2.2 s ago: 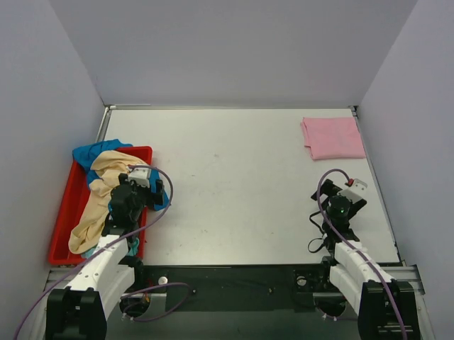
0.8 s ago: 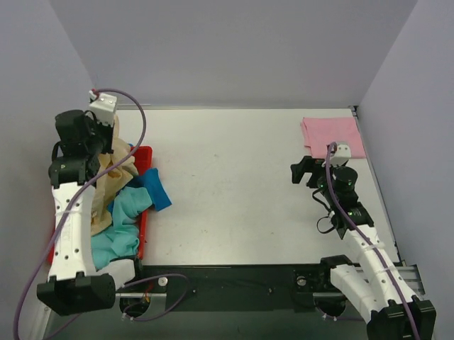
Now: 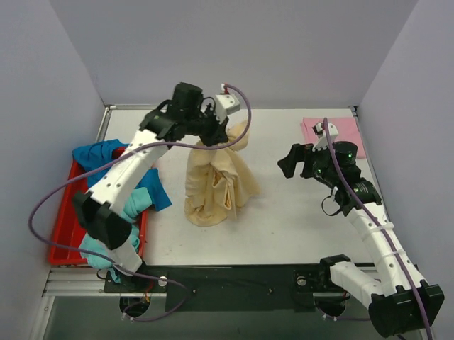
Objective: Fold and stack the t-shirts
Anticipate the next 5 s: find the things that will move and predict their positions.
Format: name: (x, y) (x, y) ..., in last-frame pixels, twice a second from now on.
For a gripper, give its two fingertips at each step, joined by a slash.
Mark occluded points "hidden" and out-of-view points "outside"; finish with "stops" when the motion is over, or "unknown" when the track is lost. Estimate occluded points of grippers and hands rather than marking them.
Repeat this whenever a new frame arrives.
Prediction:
pale yellow t-shirt: (219, 181) (217, 173) (210, 176) (237, 176) (268, 174) (268, 173) (269, 171) (270, 172) (269, 166) (255, 163) (227, 172)
robot's left gripper: (226, 137)/(227, 138) (210, 133)/(211, 133) (174, 158)/(188, 154) (162, 141)/(178, 143) (181, 162)/(194, 172) (188, 166)/(200, 176) (196, 165)/(207, 179) (226, 170)/(225, 188) (232, 179)/(232, 179) (182, 112)/(182, 112) (147, 108)/(147, 108)
robot's right gripper: (279, 162)/(301, 158) (266, 177)/(287, 173) (210, 196)/(224, 182) (263, 185)/(263, 185) (291, 169)/(304, 166) (275, 196)/(287, 201) (279, 190)/(279, 190) (285, 180)/(285, 180) (291, 177)/(291, 177) (304, 143)/(304, 143) (303, 153)/(303, 153)

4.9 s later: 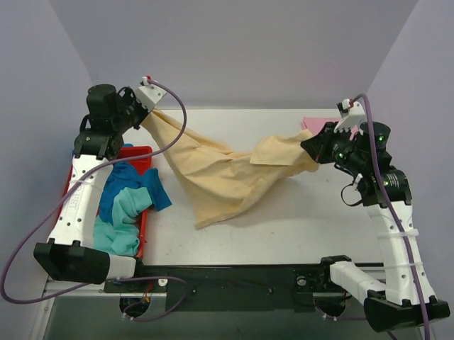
pale yellow t-shirt: (224, 169) (235, 180) (237, 182) (232, 181) (232, 181) (232, 181) (232, 181) (232, 181) (232, 181) (232, 179) (265, 162)
robot's left gripper: (144, 103)/(144, 103) (162, 114)/(167, 119) (204, 165)/(208, 184) (202, 206)/(201, 226) (199, 215)/(199, 215) (193, 212)/(193, 212) (192, 212)/(192, 212) (192, 212)/(192, 212) (191, 211)/(191, 211) (191, 209)/(191, 209) (164, 150)/(164, 151)
robot's right gripper: (303, 143)/(303, 143) (297, 172)/(297, 172) (298, 175)/(302, 176) (276, 181)/(289, 177) (263, 191)/(271, 184) (267, 182)/(270, 179) (257, 183)/(262, 178) (268, 176)/(271, 173) (268, 178)/(271, 175) (269, 176)/(269, 176) (344, 131)/(344, 131)

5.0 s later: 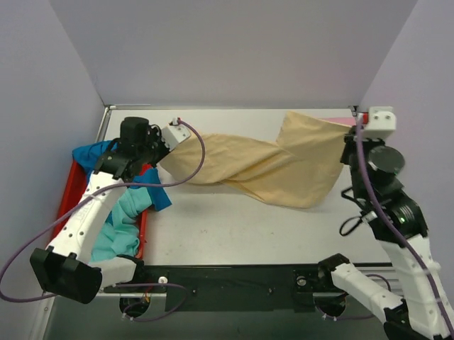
pale yellow t-shirt: (267, 161) (272, 163) (258, 181) (240, 164) (241, 108) (248, 96) (236, 154) (237, 163) (238, 157) (237, 154) (236, 152)
robot's left gripper: (163, 148)/(163, 148) (121, 111)/(122, 112) (86, 103)/(86, 103) (134, 84)/(134, 84) (111, 23)/(111, 23) (138, 100)/(138, 100) (149, 194)/(149, 194) (146, 193)/(146, 194) (148, 166)/(149, 166) (146, 161)/(146, 161) (142, 152)/(148, 158)
robot's right gripper: (349, 130)/(349, 130) (418, 129)/(418, 129) outside (337, 53)/(337, 53) (369, 7)/(369, 7) (352, 90)/(352, 90) (313, 203)/(313, 203) (310, 196)/(310, 196) (303, 148)/(303, 148) (303, 133)/(303, 133) (298, 131)/(304, 128)

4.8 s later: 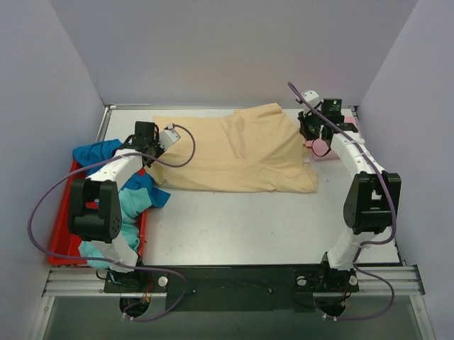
pale yellow t-shirt: (236, 152) (236, 152) (236, 152) (237, 154) (250, 166) (260, 176) (259, 179) (259, 185) (259, 192) stops
folded pink t-shirt: (333, 138) (333, 138) (333, 138) (333, 138) (339, 140) (343, 142) stops
robot's left gripper: (146, 157)/(146, 157) (137, 139)/(152, 154) (166, 143)/(177, 162) (172, 169)/(180, 188) (182, 184)/(183, 205) (187, 196)/(185, 215) (178, 203)/(178, 203) (176, 220)/(176, 220) (172, 226)/(170, 245) (184, 181)/(189, 202) (180, 185)/(189, 202)
robot's right gripper: (301, 131)/(301, 131) (305, 128)/(322, 127) (307, 173)/(322, 179) (311, 191)/(311, 191) (338, 201)/(338, 201) (349, 212)/(349, 212) (350, 212)/(350, 212) (349, 224)/(349, 224) (361, 224)/(368, 236) (307, 176)/(321, 179) (301, 192)/(305, 191)

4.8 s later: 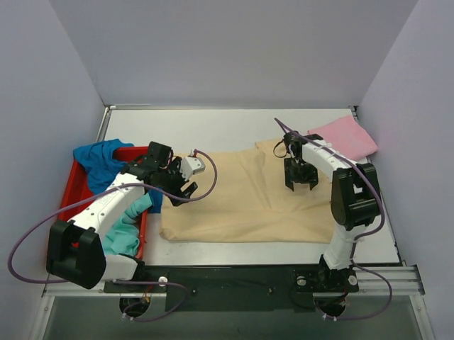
robot's left gripper: (180, 183)/(189, 201) (180, 185)/(190, 201) (180, 185)/(190, 201) (180, 185)/(190, 202) (180, 185)/(190, 202) (180, 185)/(190, 202) (180, 185)/(190, 201) (179, 185)/(189, 201) (214, 171)/(222, 189) (268, 189)/(282, 193) (280, 191)/(290, 191)
robot's right gripper: (296, 190)/(309, 189) (305, 196)/(305, 196) (301, 227)/(303, 227) (296, 193)/(306, 195) (293, 202)/(303, 205) (298, 207)/(298, 207) (289, 185)/(289, 185) (278, 189)/(283, 190) (297, 161)/(316, 167) (328, 188)/(339, 200) (322, 193)/(326, 198)

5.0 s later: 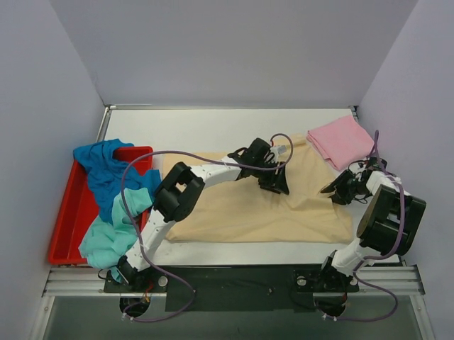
robot's left gripper: (280, 192)/(289, 192) (283, 194)/(283, 194) (283, 189)/(283, 189) (284, 190)/(284, 190) (282, 189)/(282, 189) (285, 183)/(285, 183) (278, 188)/(281, 189) (271, 179)/(283, 184) (273, 181)/(282, 184) (276, 184)/(276, 184) (272, 181)/(272, 181)
robot's right gripper: (322, 193)/(325, 197) (322, 190)/(322, 190) (325, 188)/(334, 198) (316, 195)/(320, 203) (322, 190)/(322, 190) (321, 182)/(321, 182) (320, 178)/(322, 179) (337, 173)/(342, 176) (326, 217)/(326, 217) (329, 225)/(329, 225) (330, 225)/(330, 225)

